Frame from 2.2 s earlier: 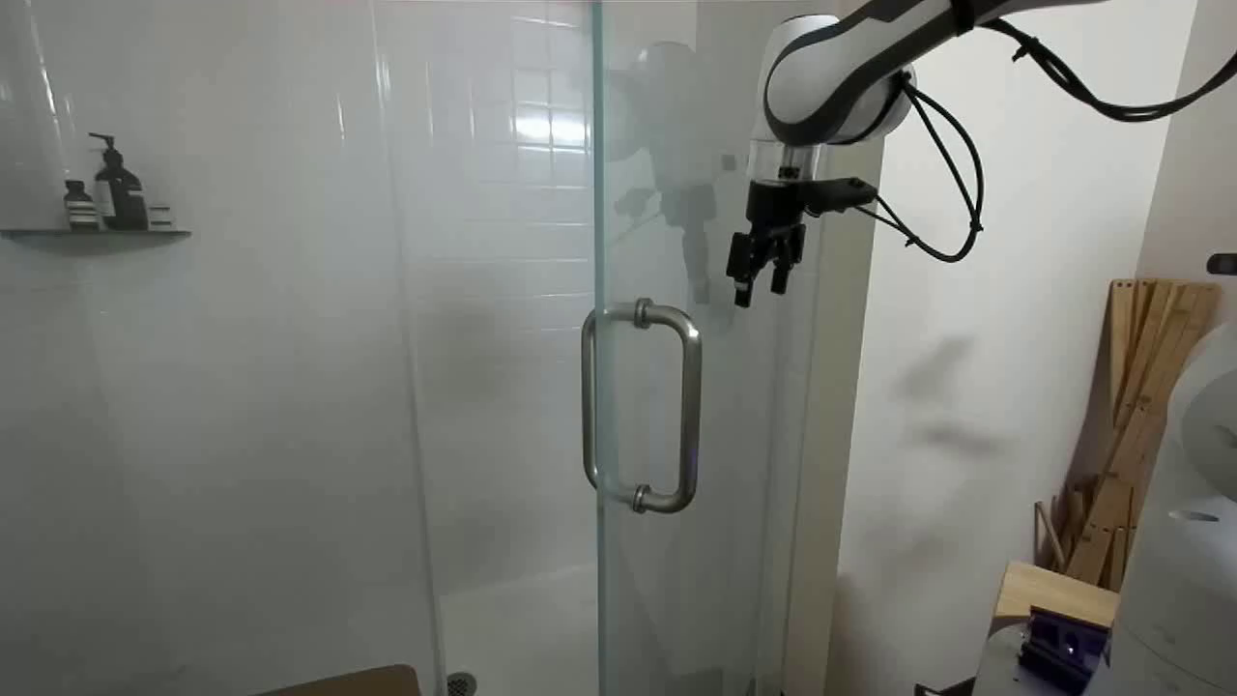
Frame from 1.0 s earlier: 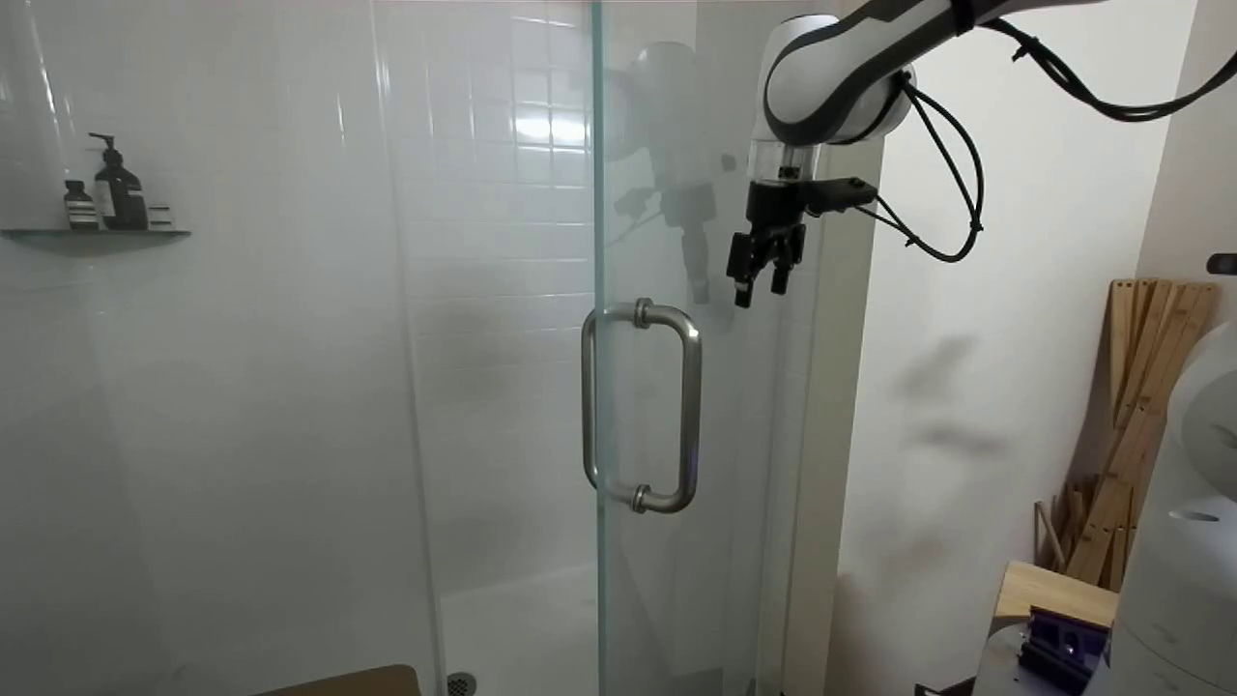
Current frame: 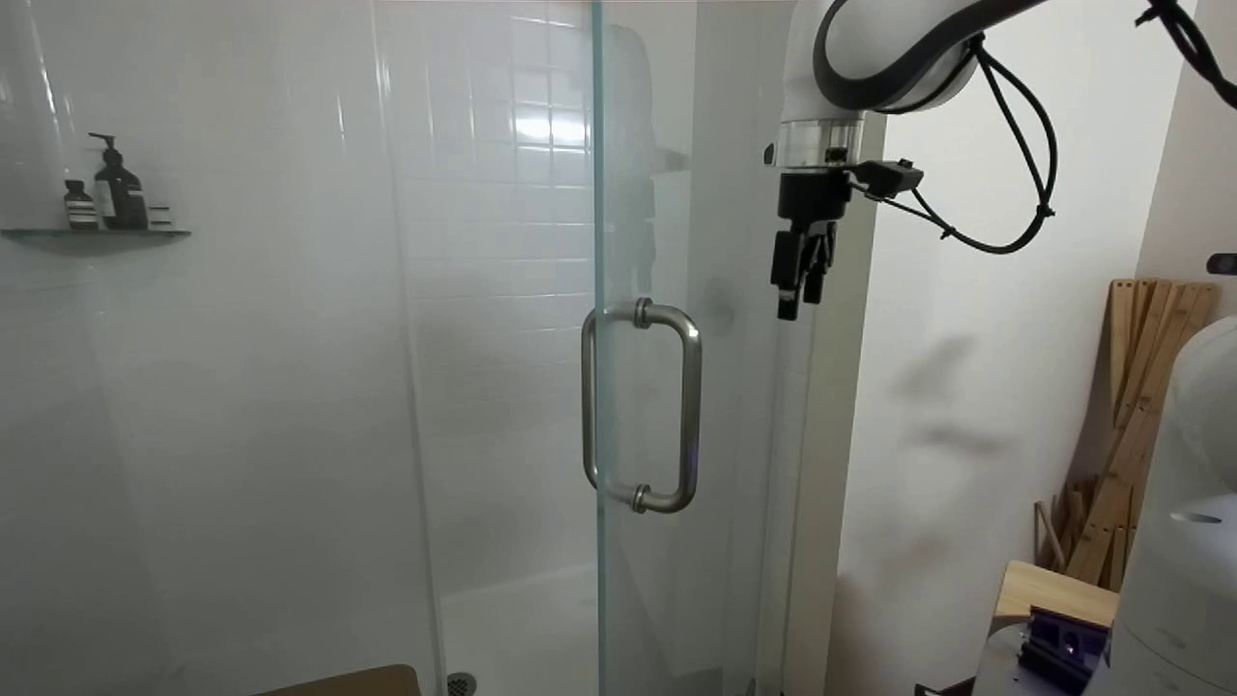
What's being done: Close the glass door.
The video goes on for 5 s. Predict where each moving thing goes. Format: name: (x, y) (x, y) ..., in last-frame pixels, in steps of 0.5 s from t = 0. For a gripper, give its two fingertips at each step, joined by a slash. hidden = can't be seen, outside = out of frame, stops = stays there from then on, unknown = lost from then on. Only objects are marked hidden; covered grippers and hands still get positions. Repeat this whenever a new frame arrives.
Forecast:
glass shower door: (700, 348) (700, 348) (700, 348) (699, 348) (696, 348) (692, 348) (683, 346) (674, 344) (667, 344) (660, 344) (653, 344)
gripper: (812, 303)/(788, 319) (784, 284)/(768, 290) (758, 244)/(736, 244) (741, 196)/(708, 181) (728, 177)/(692, 158) (717, 183)/(679, 165) (705, 198)/(666, 181) (693, 223)/(651, 211) (685, 247)/(641, 239) (686, 263)/(639, 261) (681, 268)/(631, 266)

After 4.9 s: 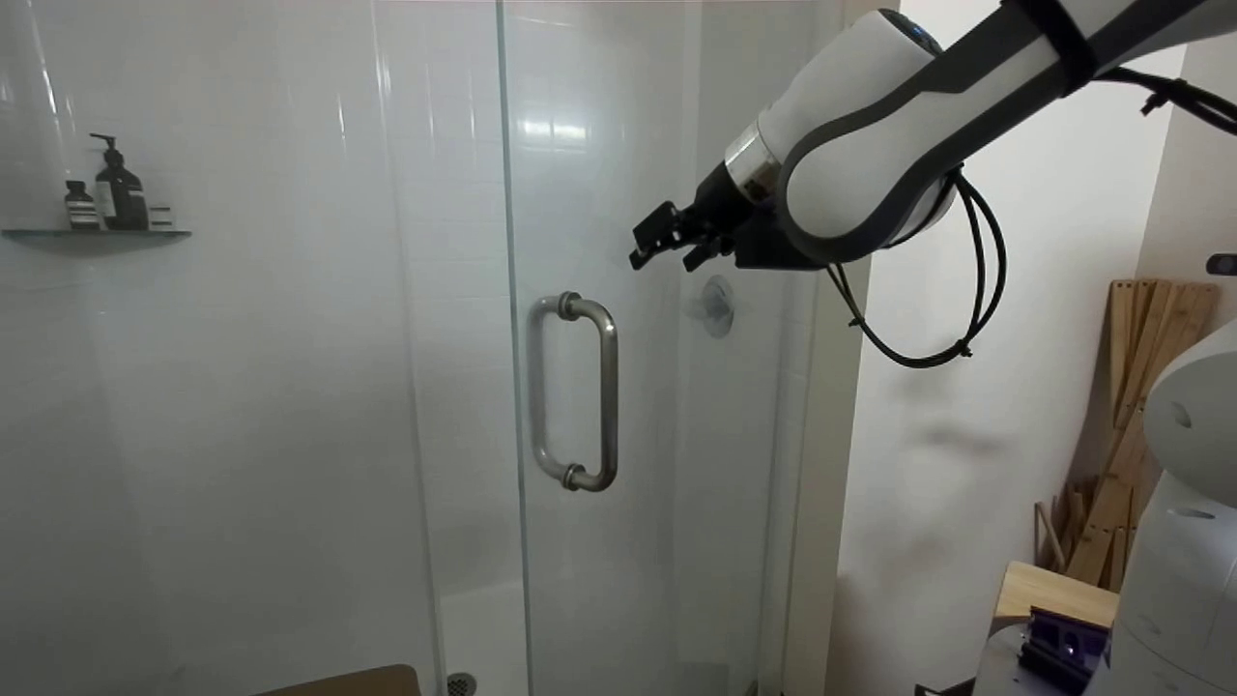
glass shower door: (655, 344) (646, 344) (637, 343) (630, 342) (623, 342) (617, 342) (611, 342) (605, 342) stops
gripper: (684, 267)/(635, 265) (672, 272)/(620, 272) (659, 285)/(605, 289) (643, 298)/(589, 306) (629, 308)/(575, 320) (619, 317)/(567, 333) (613, 315)/(563, 333) (611, 306)/(562, 326) (614, 303)/(567, 323) (612, 296)/(564, 312) (623, 307)/(576, 323)

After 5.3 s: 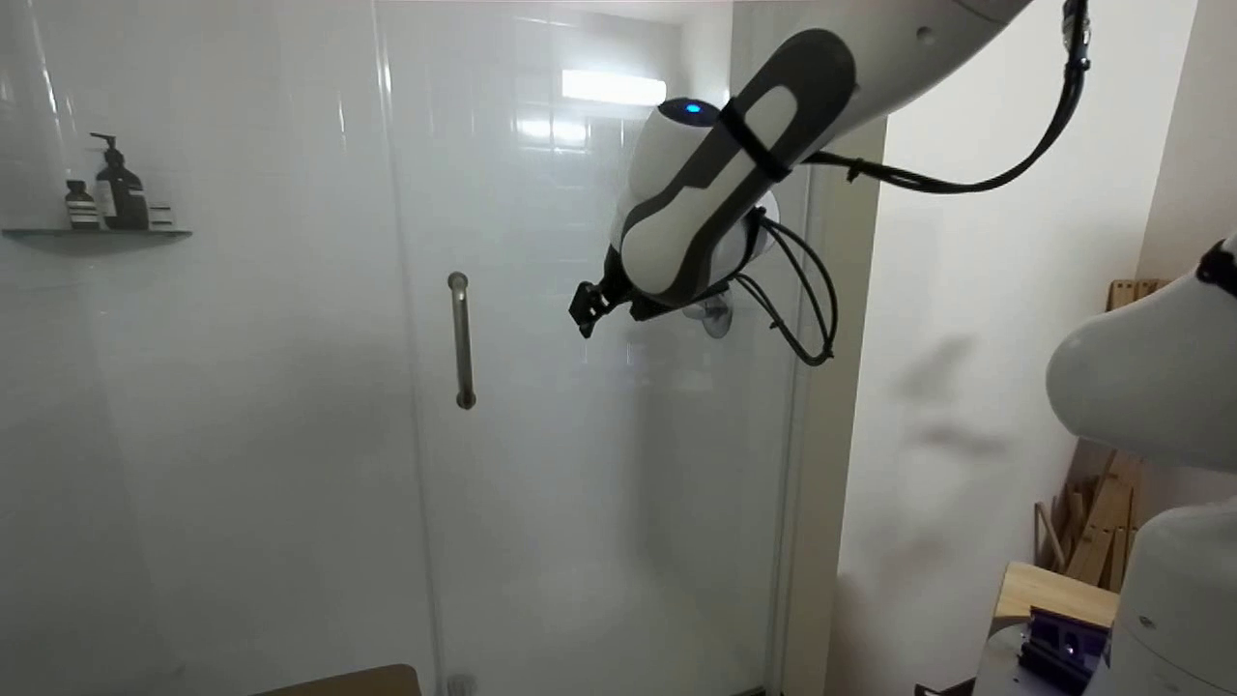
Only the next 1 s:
gripper: (632, 317)/(585, 332) (611, 363)/(566, 375) (608, 392)/(566, 401)

